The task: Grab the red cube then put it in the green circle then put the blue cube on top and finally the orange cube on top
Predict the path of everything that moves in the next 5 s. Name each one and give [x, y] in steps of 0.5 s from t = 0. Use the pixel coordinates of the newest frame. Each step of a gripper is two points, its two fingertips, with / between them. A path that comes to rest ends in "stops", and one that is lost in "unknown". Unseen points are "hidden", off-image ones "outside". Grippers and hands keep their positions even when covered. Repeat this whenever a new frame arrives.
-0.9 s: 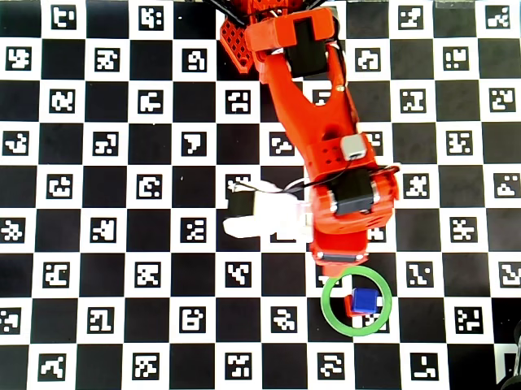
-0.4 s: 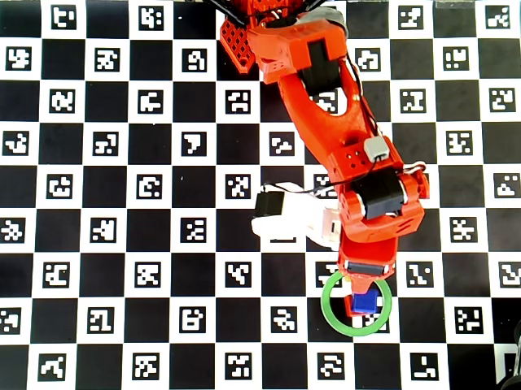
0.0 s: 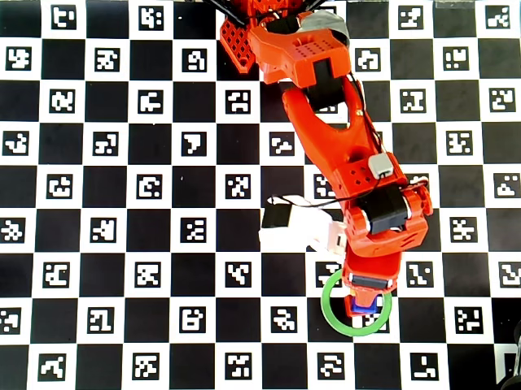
orange cube: [364, 288] hidden hidden hidden hidden hidden hidden [374, 299] hidden hidden hidden
red robot gripper: [363, 305]/[366, 276] [370, 318]/[370, 288] [376, 317]/[375, 288] [373, 317]/[372, 288] [369, 318]/[369, 289] [369, 319]/[369, 289] [370, 317]/[369, 287] [377, 317]/[374, 287] [378, 317]/[374, 287] [377, 323]/[374, 287] [374, 329]/[372, 288]

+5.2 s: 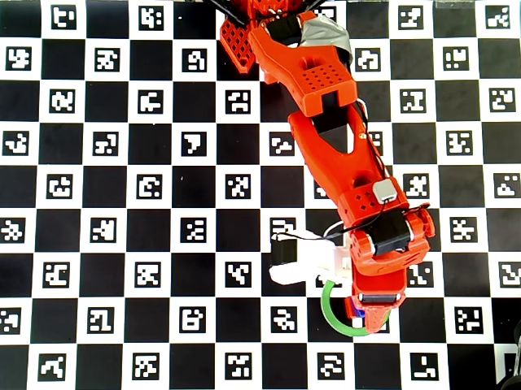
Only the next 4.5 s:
red robot gripper: [373, 331]/[371, 288] [369, 328]/[369, 286] [344, 294]/[344, 255] [314, 253]/[314, 218] [286, 214]/[285, 187] [269, 186]/[264, 177] [276, 163]/[268, 160] [276, 156]/[268, 153] [275, 149]/[269, 146] [275, 145]/[269, 142]

